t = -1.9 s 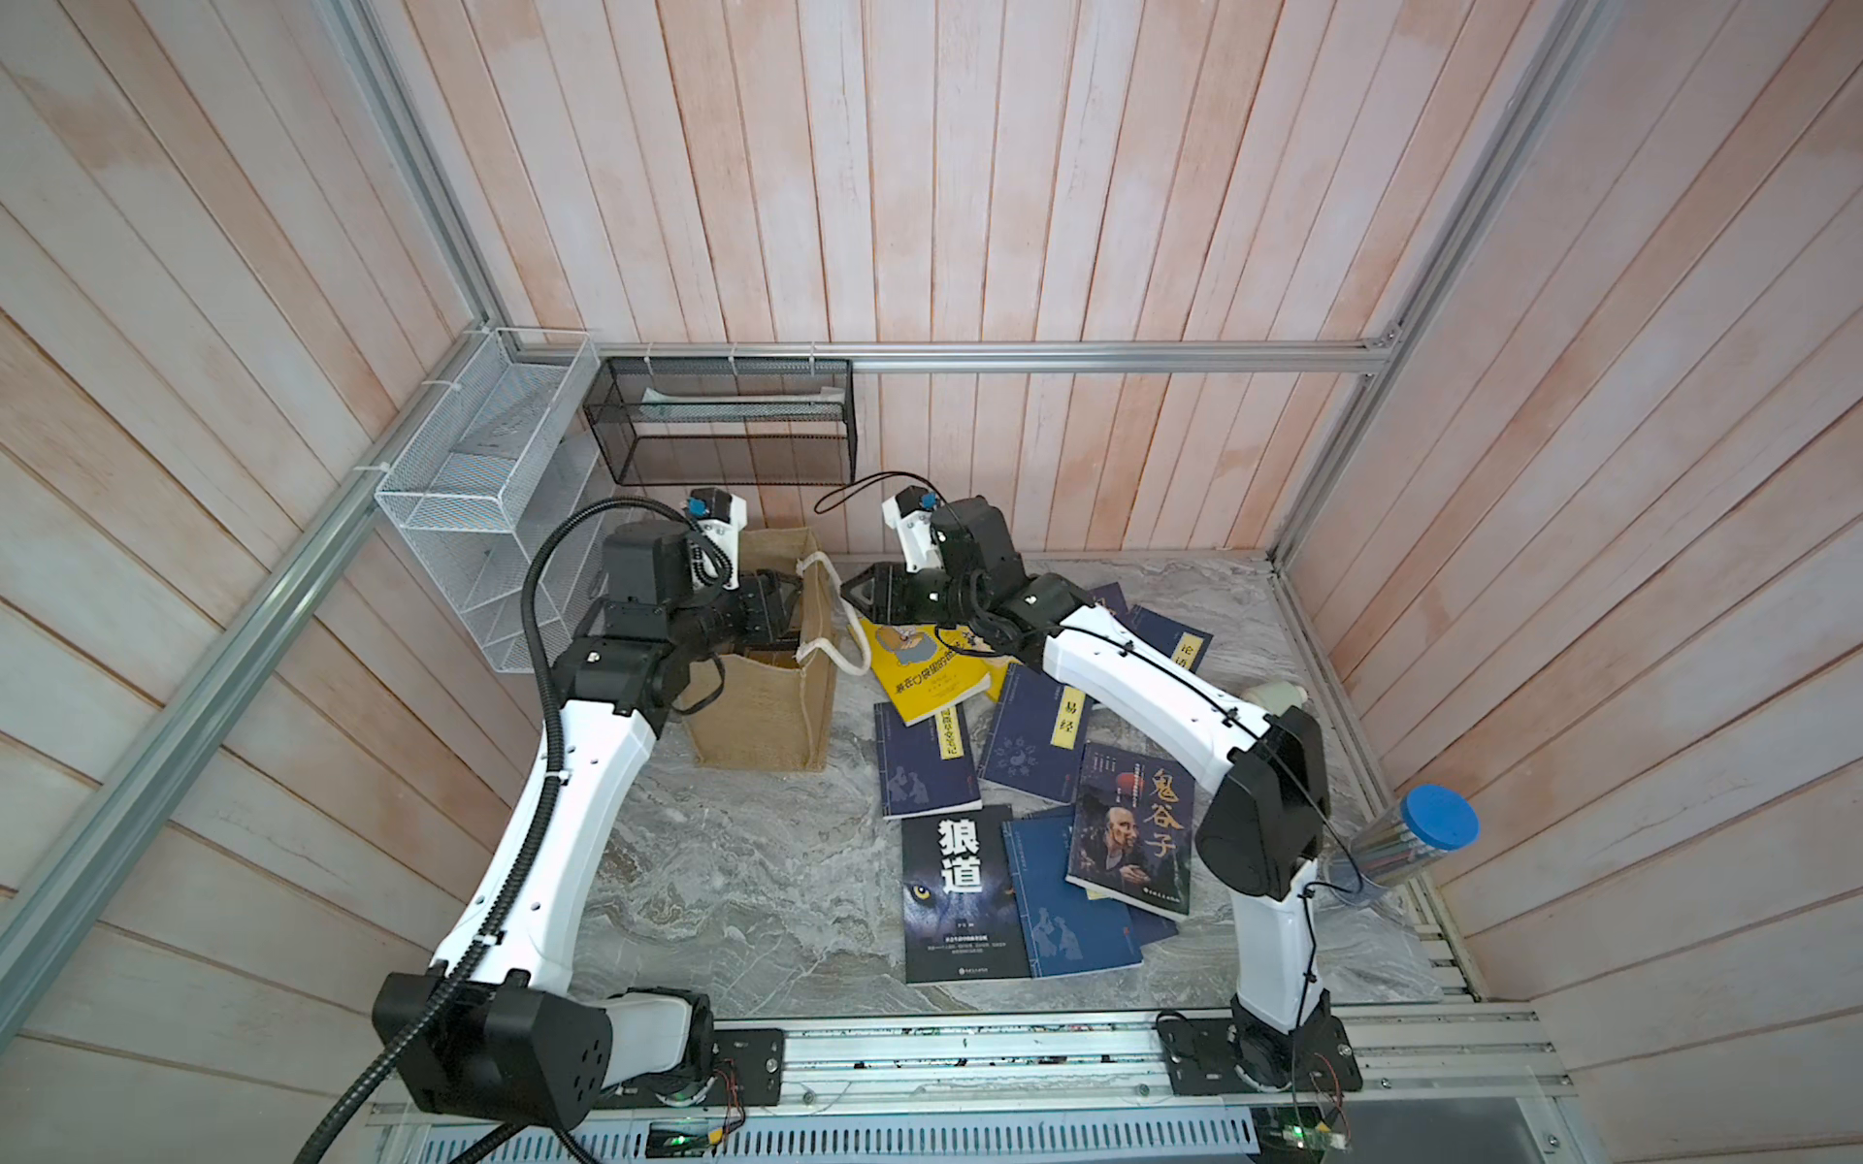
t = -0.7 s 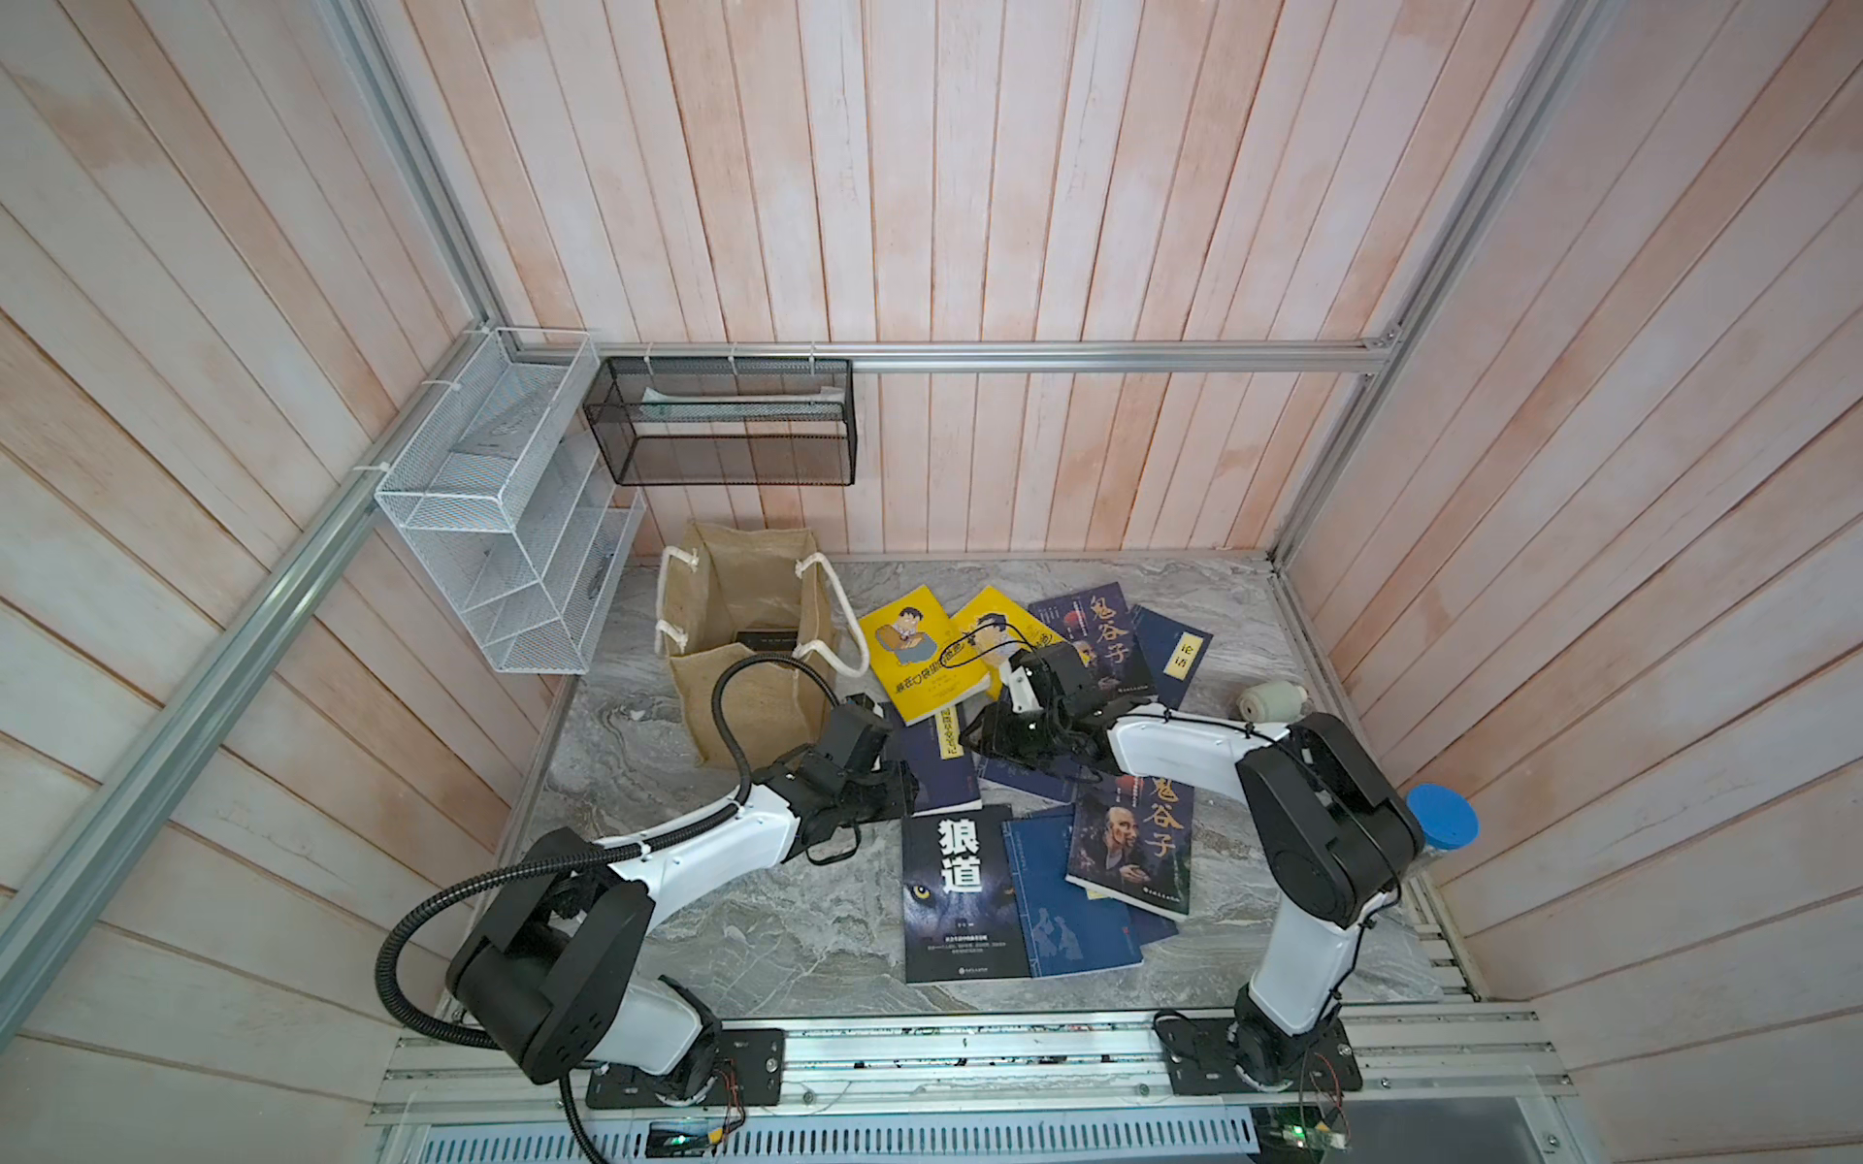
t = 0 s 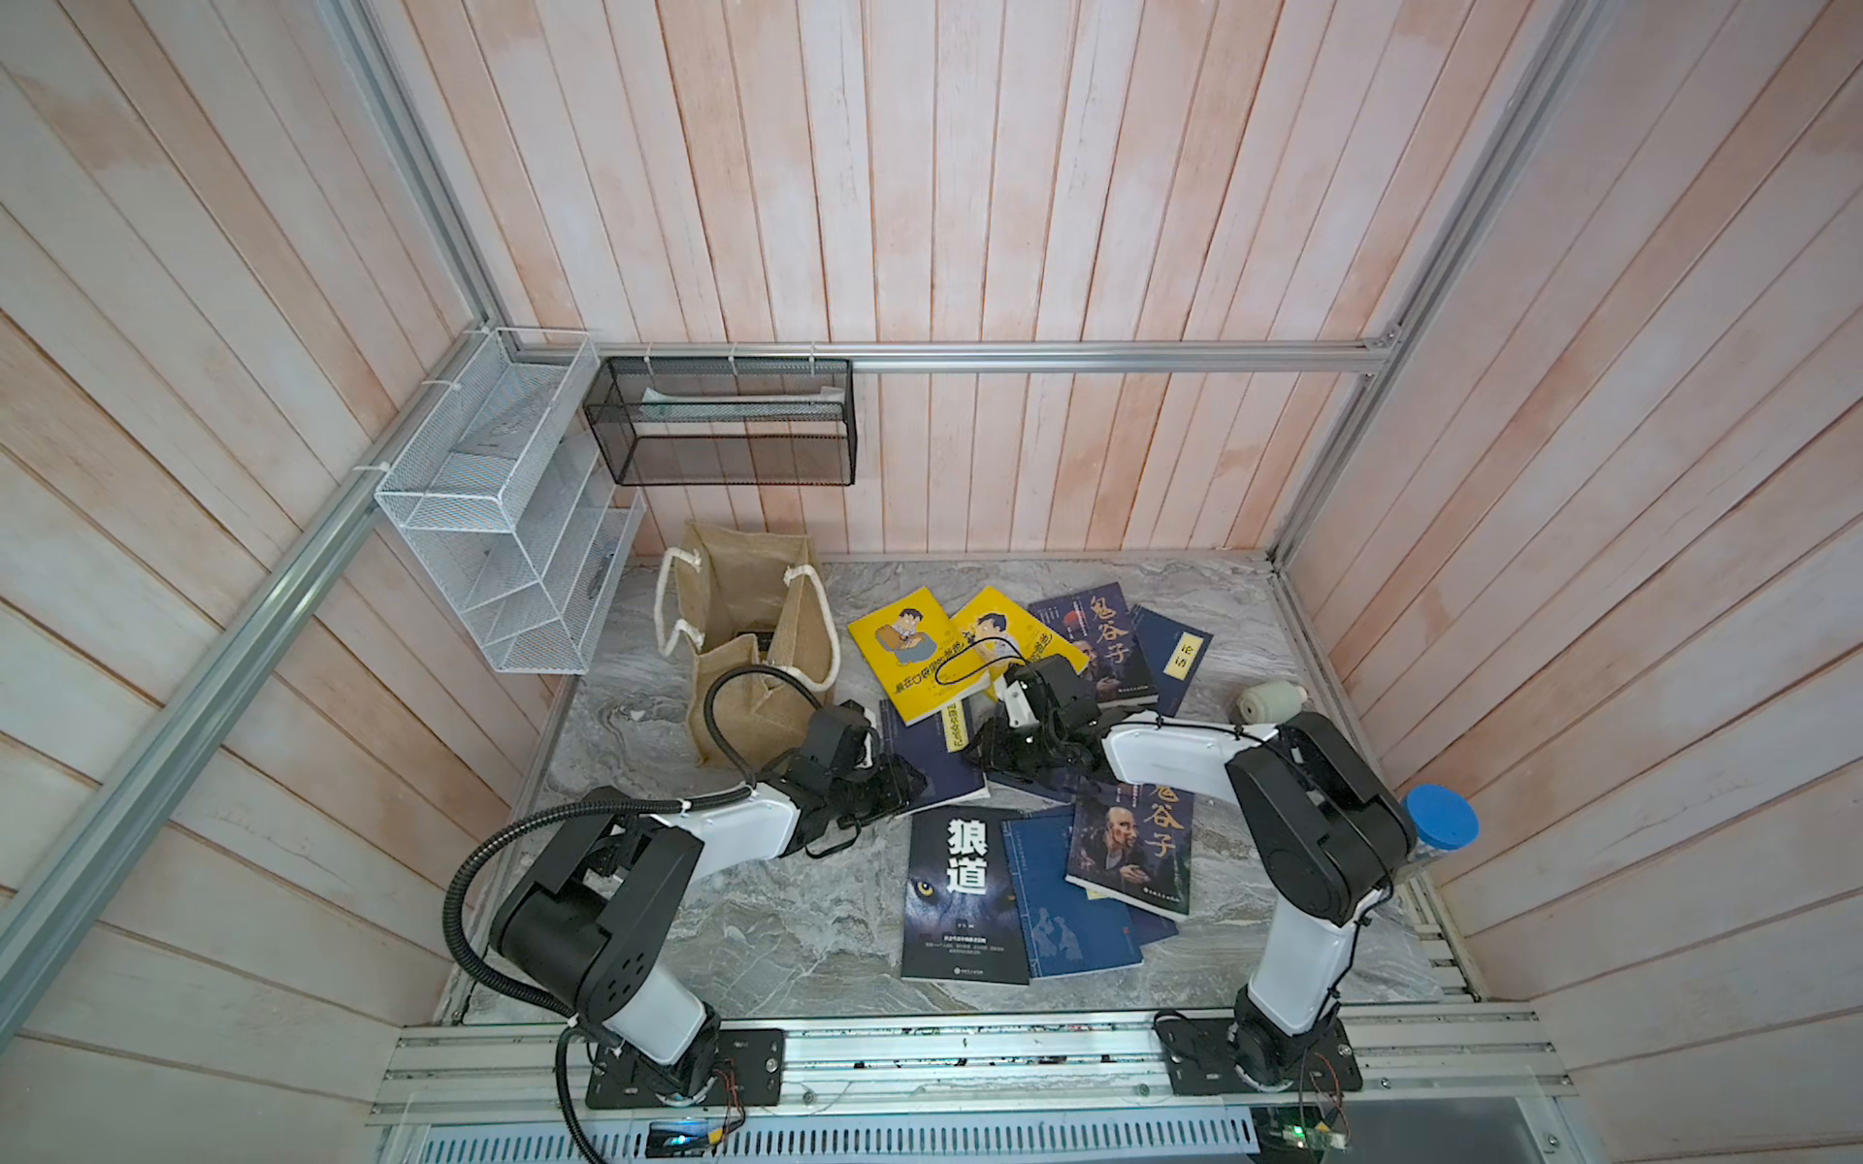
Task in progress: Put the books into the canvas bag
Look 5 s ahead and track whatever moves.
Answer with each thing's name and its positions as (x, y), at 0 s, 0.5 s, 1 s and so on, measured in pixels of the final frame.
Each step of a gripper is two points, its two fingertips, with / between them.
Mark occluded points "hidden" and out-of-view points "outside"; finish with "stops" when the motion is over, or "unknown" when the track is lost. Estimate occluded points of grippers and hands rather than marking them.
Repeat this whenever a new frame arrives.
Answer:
blue book with long yellow title label: (934, 754) (928, 752) (923, 751) (923, 751) (921, 748) (932, 707) (948, 656) (964, 605) (958, 608) (952, 610) (939, 617)
robot's left gripper: (900, 796)/(927, 784) (913, 797)/(936, 786) (873, 794)/(900, 780) (874, 795)/(901, 780) (895, 788)/(907, 779) (895, 776)/(898, 774) (892, 704)/(895, 703) (919, 667)/(922, 668) (921, 664)/(923, 665) (910, 670)/(912, 671) (900, 665)/(906, 668)
robot's right gripper: (960, 758)/(978, 764) (955, 769)/(969, 773) (951, 772)/(971, 777) (945, 777)/(965, 783) (948, 775)/(961, 781) (948, 750)/(967, 758) (973, 683)/(995, 692) (1010, 629)/(1030, 634) (1000, 622)/(1010, 621) (995, 623)/(996, 622) (984, 627)/(985, 626)

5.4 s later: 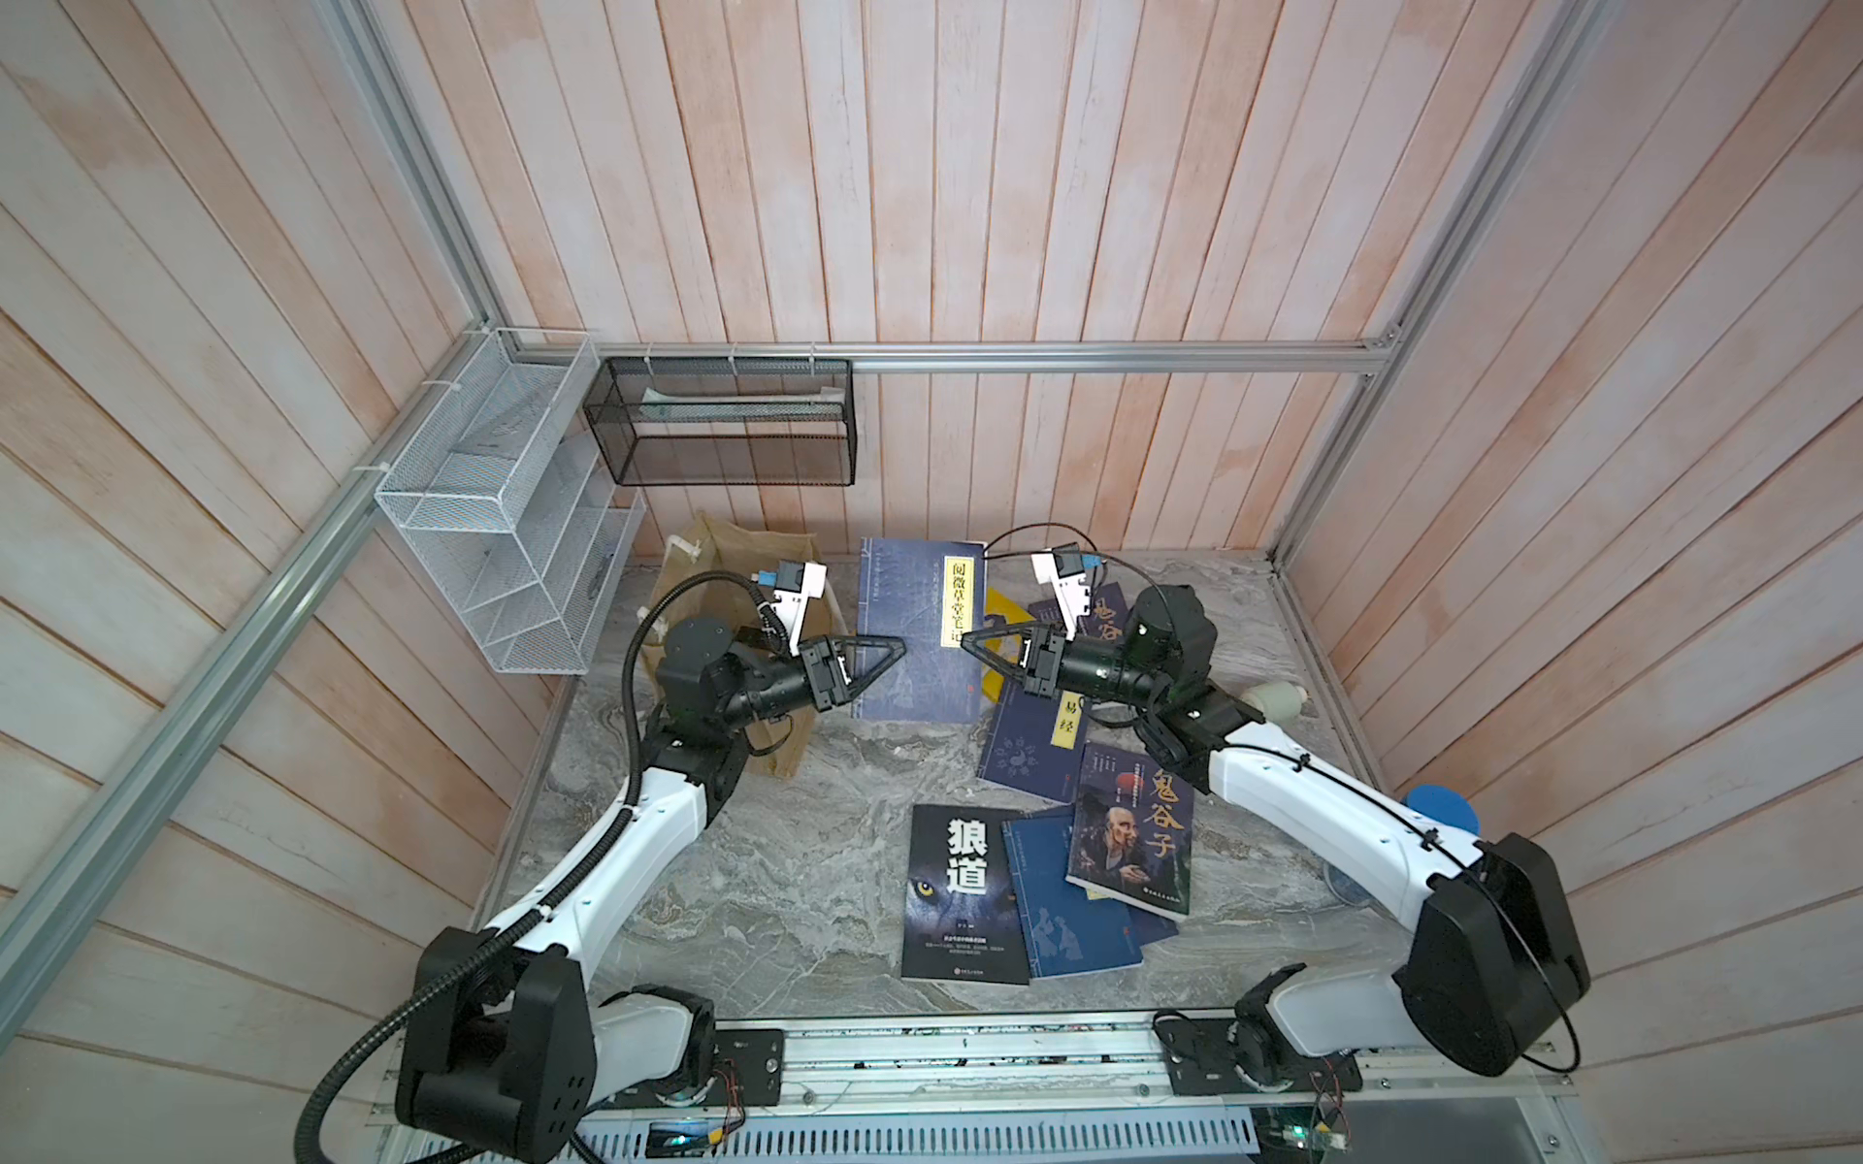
blue book with long yellow title label: (920, 629) (876, 599) (807, 558) (725, 557) (719, 616) (733, 629) (744, 637) (748, 637) (743, 656) (739, 672) (739, 678)
robot's left gripper: (896, 646)/(903, 647) (879, 636)/(880, 636) (763, 530)/(767, 530) (701, 577)/(707, 576) (707, 627)/(712, 626) (719, 643)/(725, 642) (738, 651)/(743, 650) (761, 636)/(765, 635) (771, 665)/(776, 663) (731, 640)/(759, 636) (723, 587)/(755, 584)
robot's right gripper: (964, 639)/(965, 639) (950, 642)/(951, 642) (895, 608)/(911, 607) (767, 606)/(793, 606) (775, 624)/(804, 625) (782, 624)/(813, 625) (785, 633)/(795, 634) (791, 629)/(791, 629) (790, 627)/(790, 627) (791, 626)/(792, 626) (798, 626)/(813, 626)

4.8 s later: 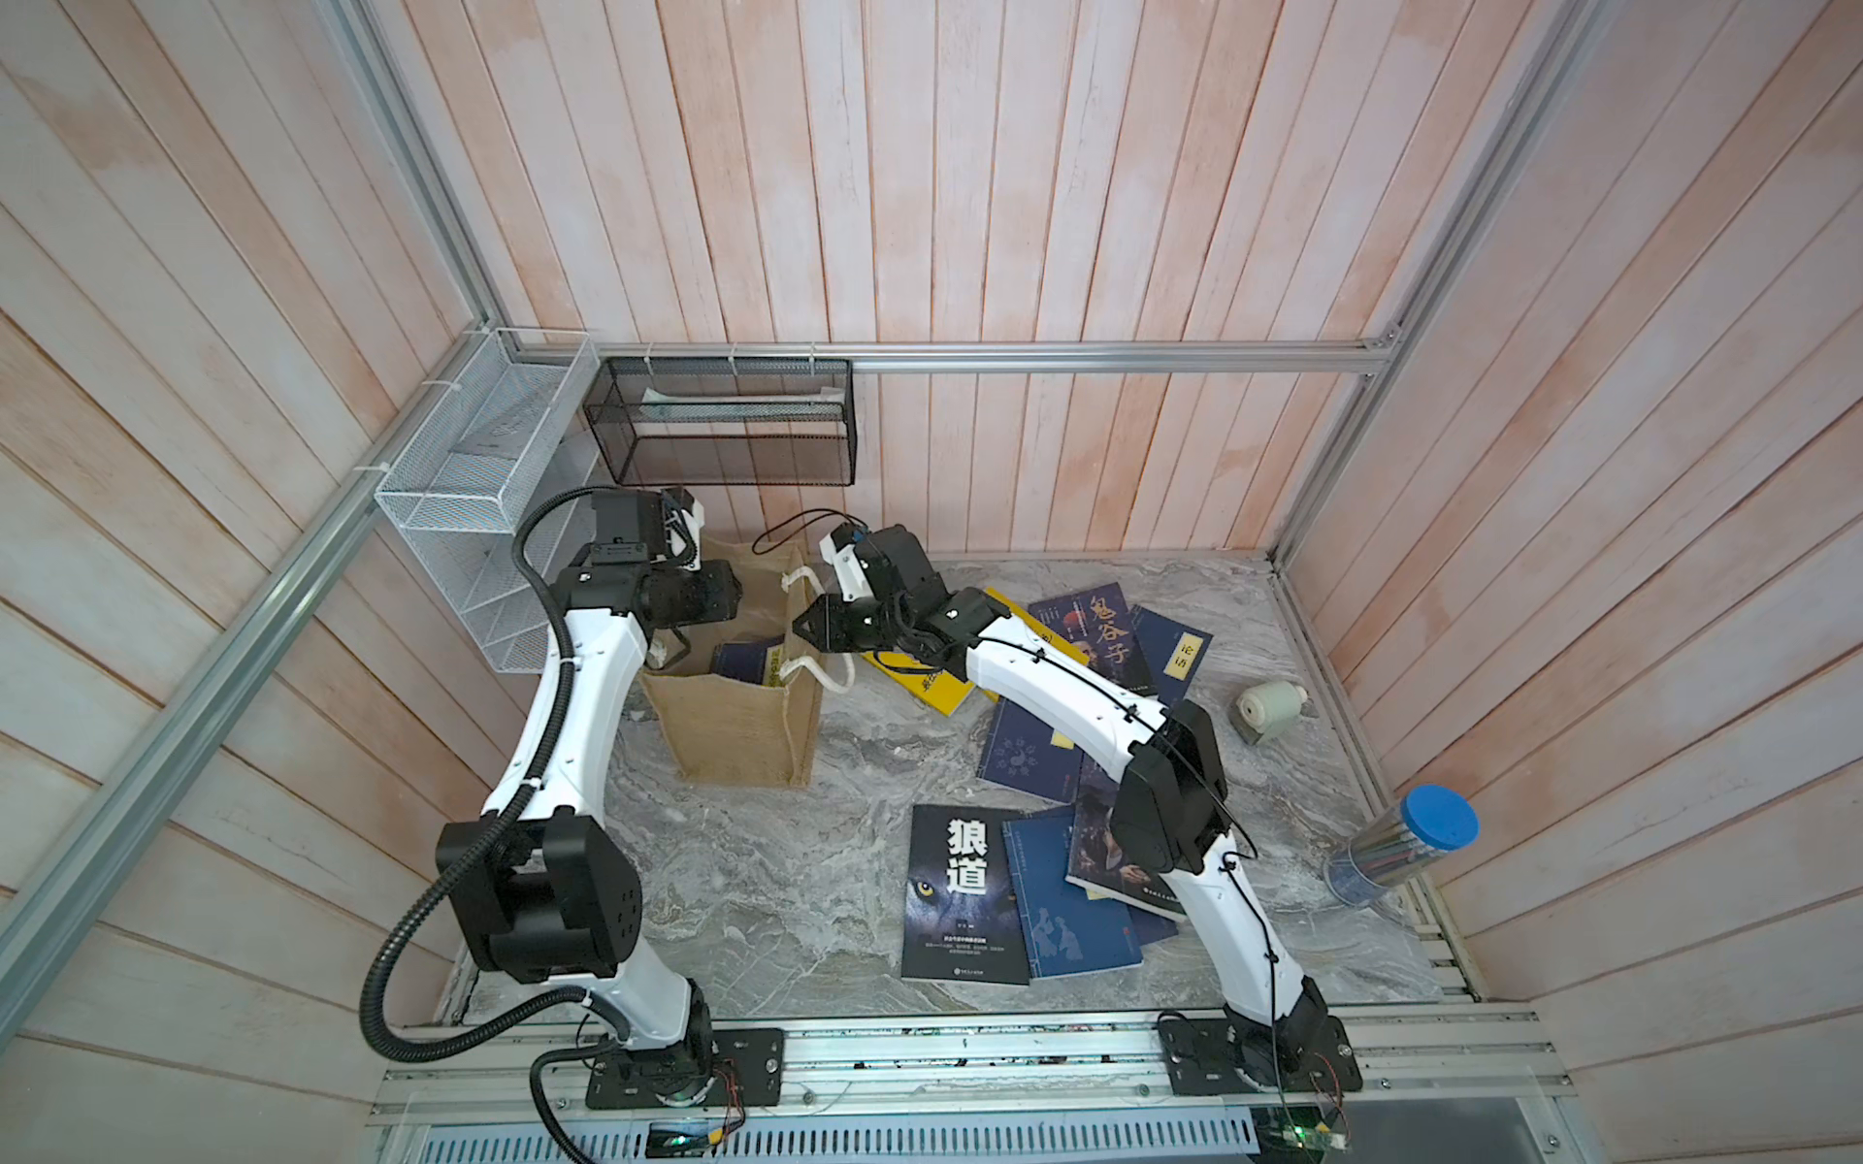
blue book with short yellow title label: (1039, 730) (1039, 730) (1039, 730) (1039, 730) (1036, 730) (1026, 723) (1016, 693) (994, 649) (967, 613) (958, 608) (922, 598)
robot's left gripper: (710, 595)/(741, 591) (798, 579)/(830, 580) (950, 660)/(980, 668) (993, 718)/(1019, 722) (986, 749)/(1012, 752) (979, 753)/(1004, 756) (954, 747)/(981, 748) (902, 618)/(930, 623) (870, 618)/(895, 621) (891, 615)/(903, 622) (866, 615)/(884, 618)
robot's right gripper: (793, 627)/(805, 627) (856, 620)/(875, 621) (1046, 680)/(1070, 693) (1081, 694)/(1104, 712) (1065, 713)/(1085, 730) (1054, 706)/(1062, 714) (1041, 693)/(1043, 694) (1027, 626)/(1029, 626) (1002, 594)/(1003, 594) (991, 592)/(992, 591) (959, 590)/(959, 589)

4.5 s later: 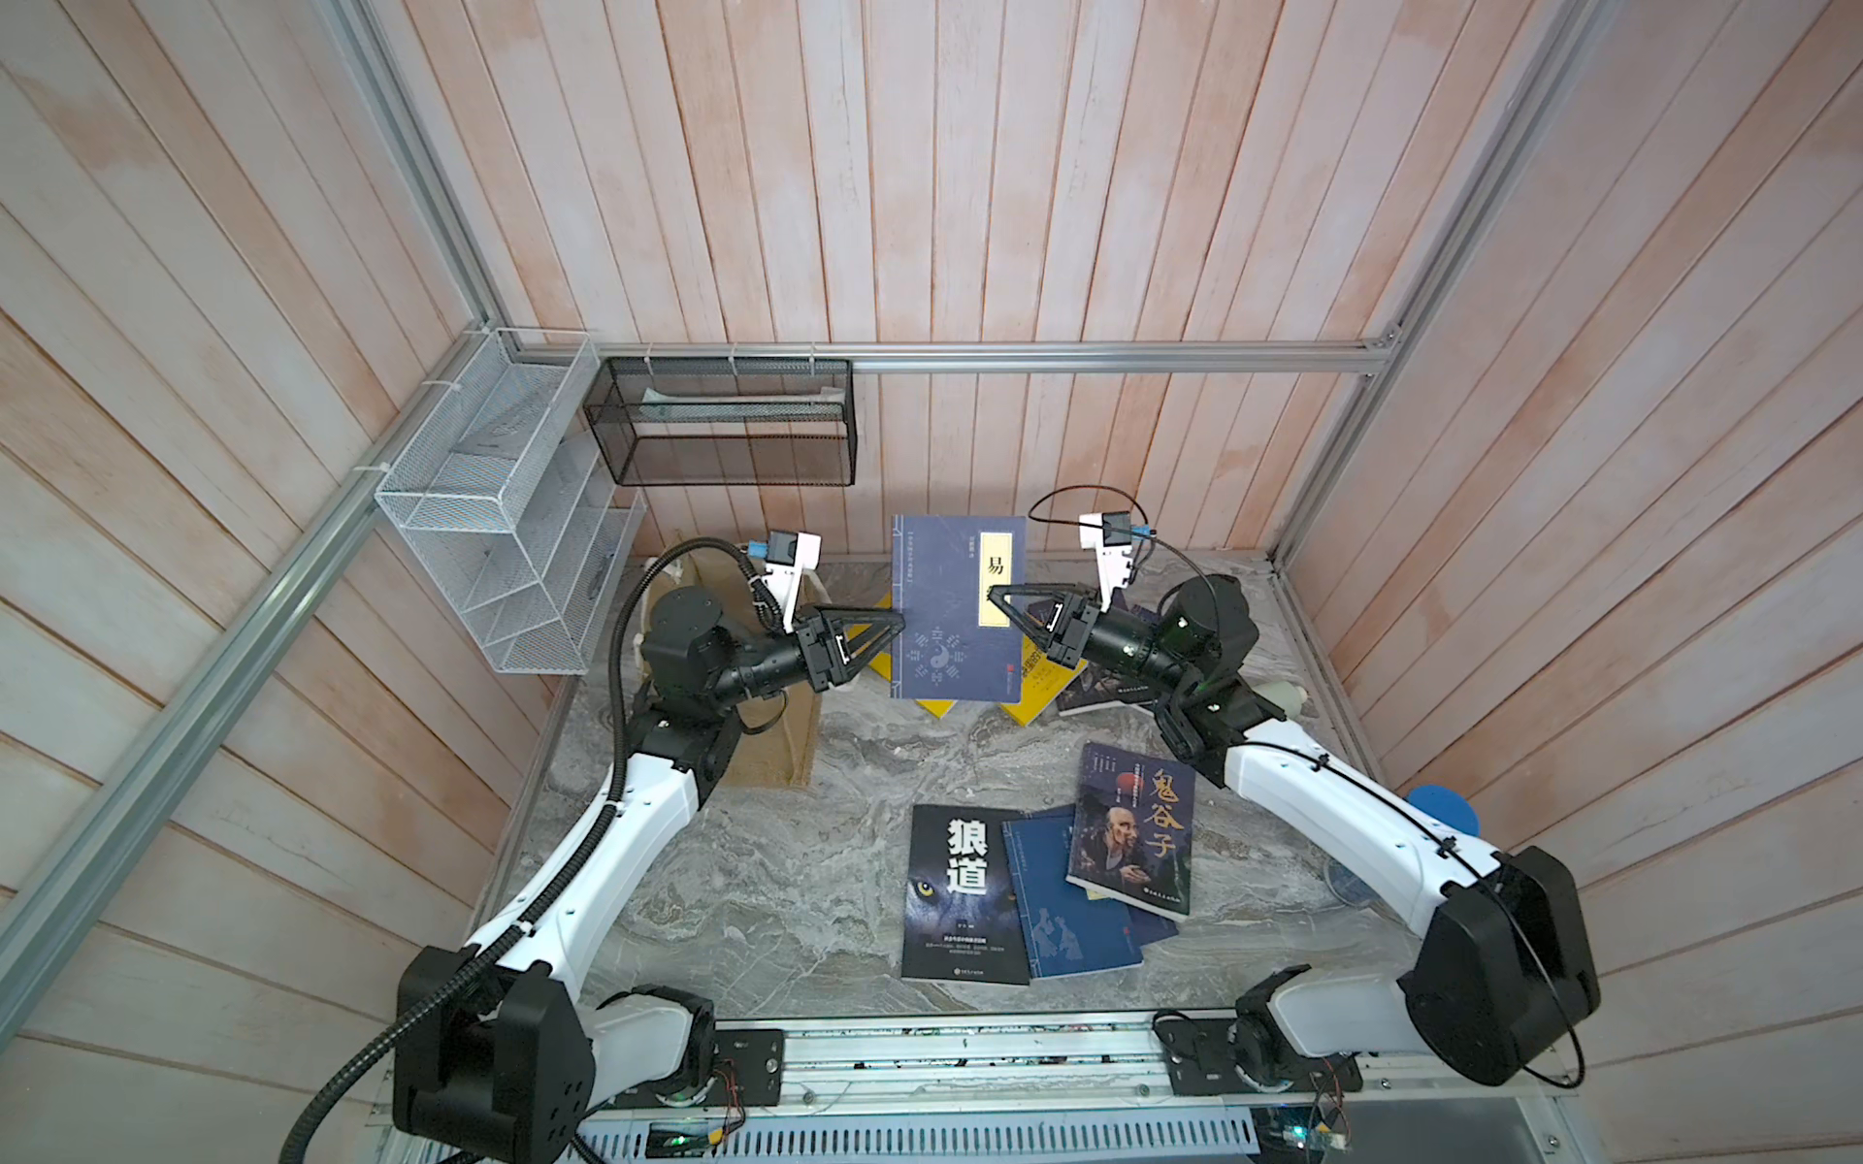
blue book with short yellow title label: (958, 608) (922, 598) (880, 583) (770, 513) (719, 570) (746, 597) (741, 612) (738, 625) (736, 633) (736, 641) (744, 657)
robot's left gripper: (891, 615)/(903, 622) (866, 615)/(884, 618) (833, 595)/(834, 596) (724, 524)/(728, 523) (691, 571)/(697, 570) (723, 593)/(729, 593) (713, 611)/(719, 611) (698, 625)/(704, 625) (698, 629)/(703, 629) (764, 636)/(769, 636) (746, 651)/(751, 651)
robot's right gripper: (991, 592)/(992, 591) (959, 590)/(959, 589) (925, 564)/(928, 561) (858, 535)/(876, 536) (785, 593)/(807, 595) (787, 602)/(798, 604) (792, 606)/(792, 606) (794, 616)/(794, 616) (801, 615)/(801, 615) (804, 614)/(804, 614) (804, 597)/(805, 597)

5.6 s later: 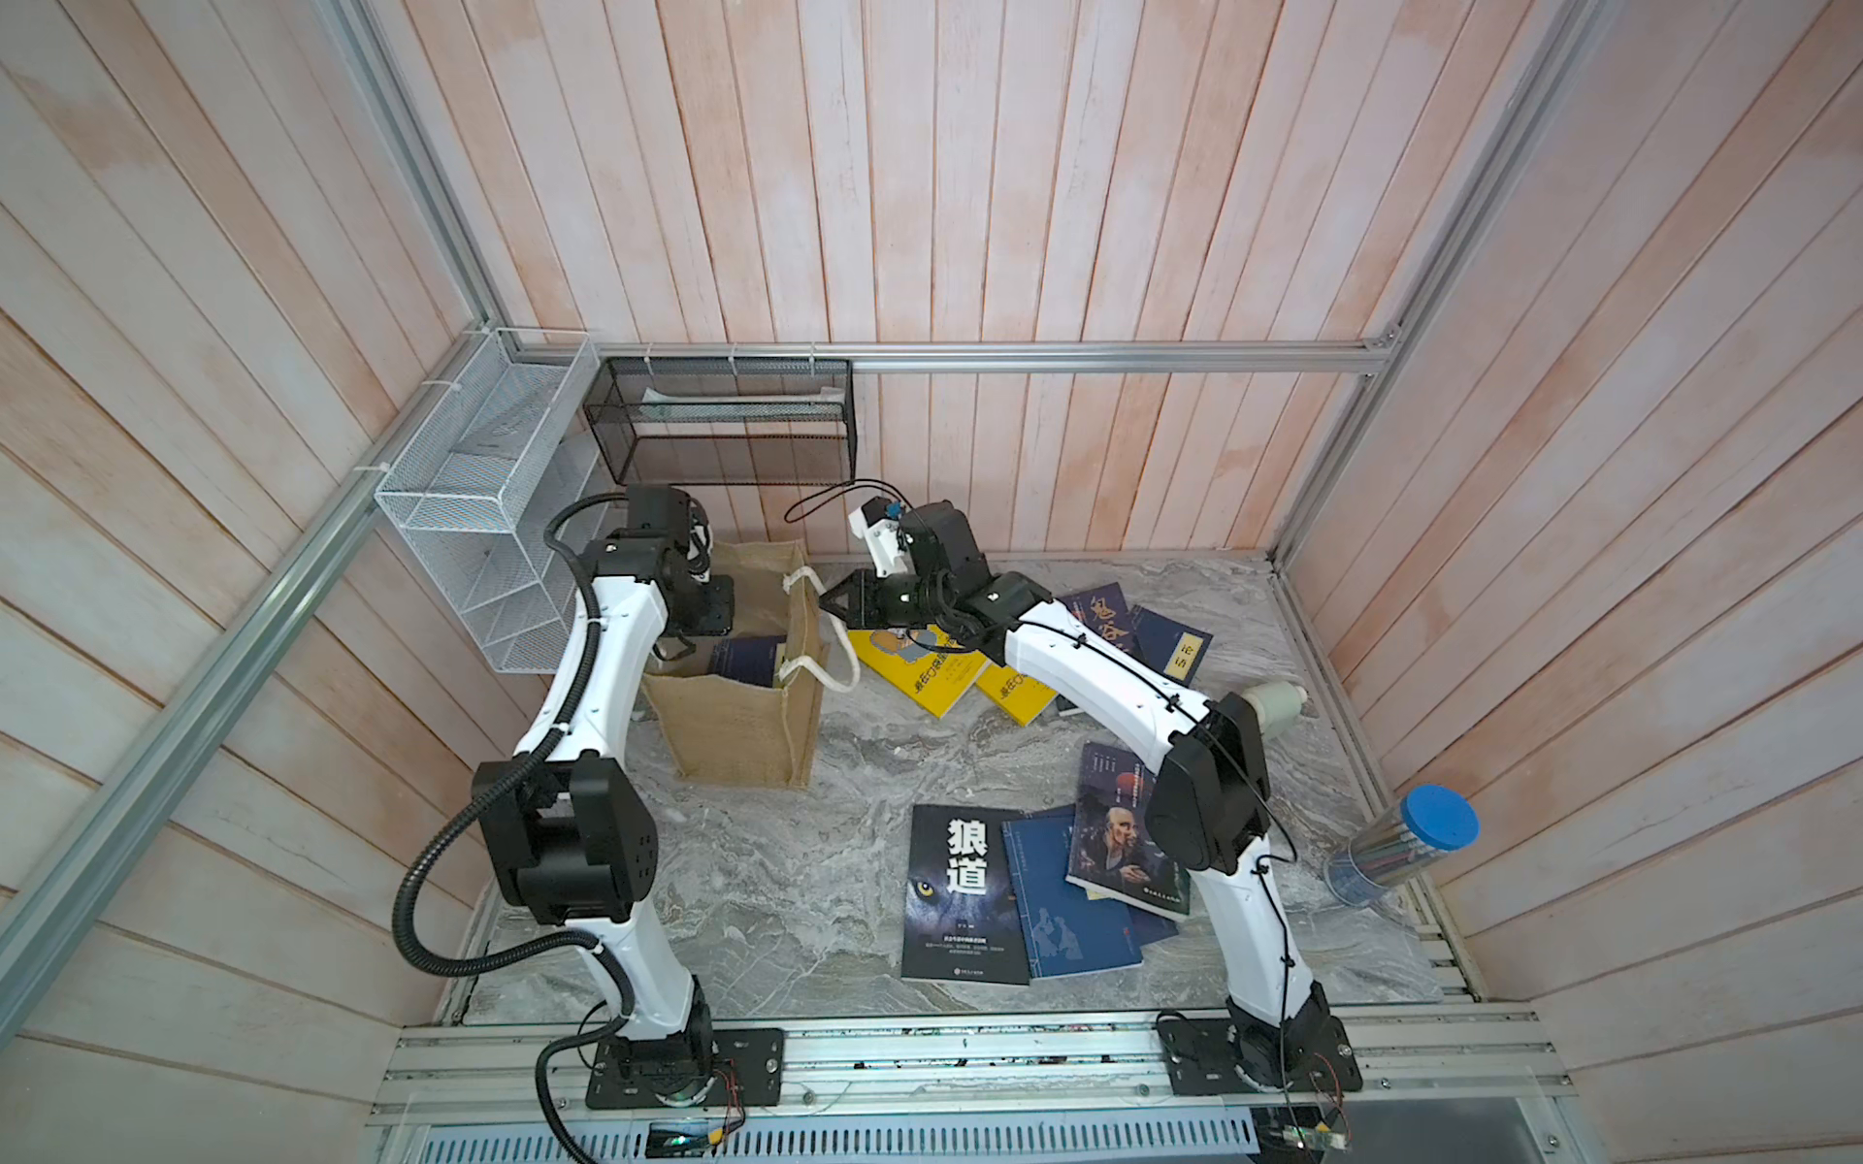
dark book with old man portrait: (1132, 826) (1132, 826) (1132, 826) (1132, 826) (1128, 824) (1120, 819) (1106, 769) (1036, 680) (1009, 670) (1009, 659) (1009, 643)
robot's left gripper: (698, 619)/(727, 619) (769, 598)/(800, 601) (922, 701)/(951, 710) (1032, 776)/(1058, 783) (1068, 793)/(1093, 795) (1073, 801)/(1097, 800) (1093, 765)/(1099, 765) (1012, 653)/(1017, 655) (989, 655)/(992, 659) (979, 649)/(981, 652) (955, 643)/(963, 653)
robot's right gripper: (818, 603)/(821, 603) (880, 640)/(893, 640) (1037, 724)/(1061, 732) (1170, 779)/(1199, 802) (1155, 801)/(1184, 824) (1147, 801)/(1169, 818) (1129, 770)/(1153, 786) (1089, 680)/(1112, 675) (1056, 659)/(1067, 645) (1041, 674)/(1042, 670) (1049, 655)/(1050, 652)

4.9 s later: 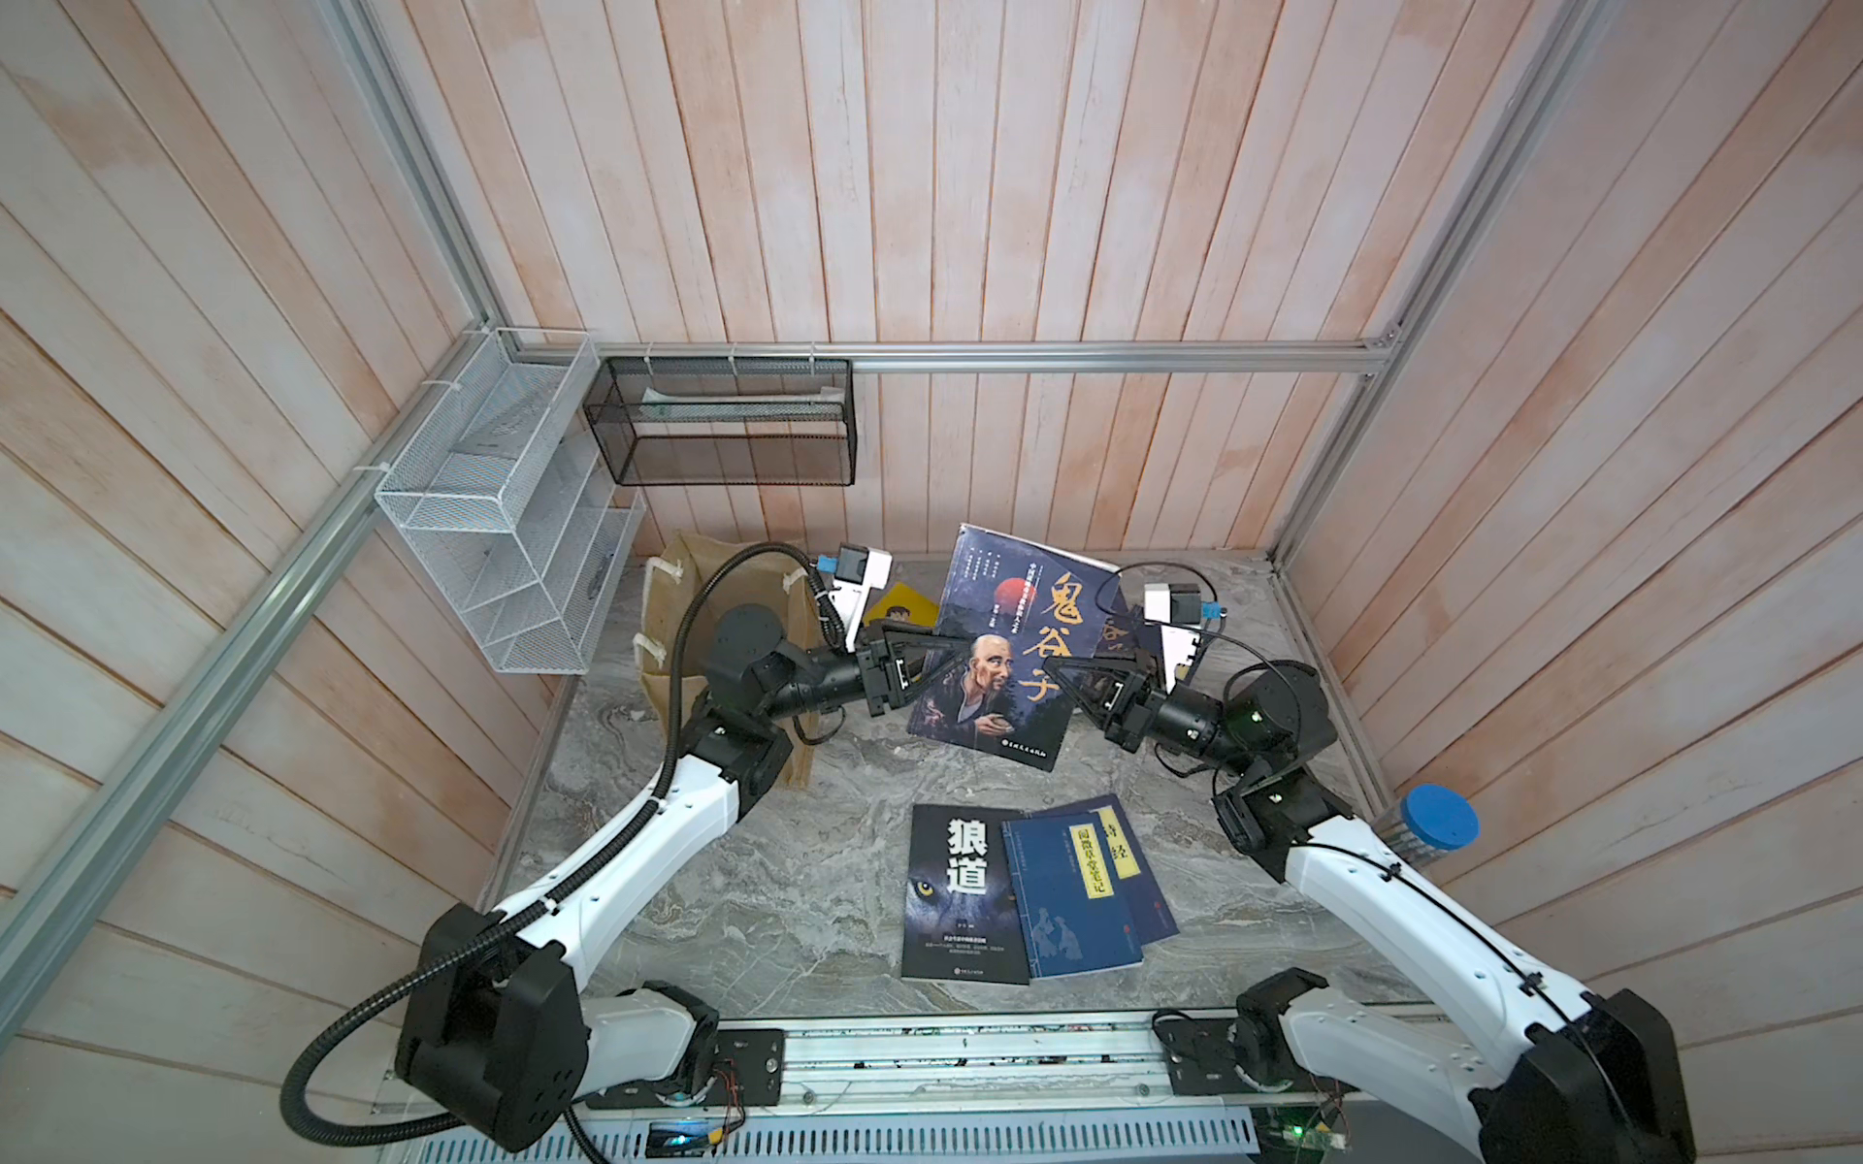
dark book with old man portrait: (1010, 646) (990, 638) (878, 606) (751, 602) (741, 581) (745, 558) (726, 586) (743, 616) (745, 627) (748, 638) (745, 653)
robot's left gripper: (961, 638)/(968, 648) (947, 663)/(951, 666) (862, 627)/(869, 630) (716, 642)/(727, 642) (725, 610)/(736, 610) (722, 575)/(733, 575) (705, 612)/(715, 612) (719, 641)/(728, 640) (746, 647)/(754, 645) (754, 665)/(762, 663) (721, 657)/(744, 652)
robot's right gripper: (1048, 659)/(1048, 656) (1031, 655)/(1032, 652) (964, 626)/(974, 615) (847, 604)/(869, 601) (822, 595)/(848, 595) (796, 605)/(822, 606) (779, 617)/(803, 616) (778, 620)/(798, 619) stops

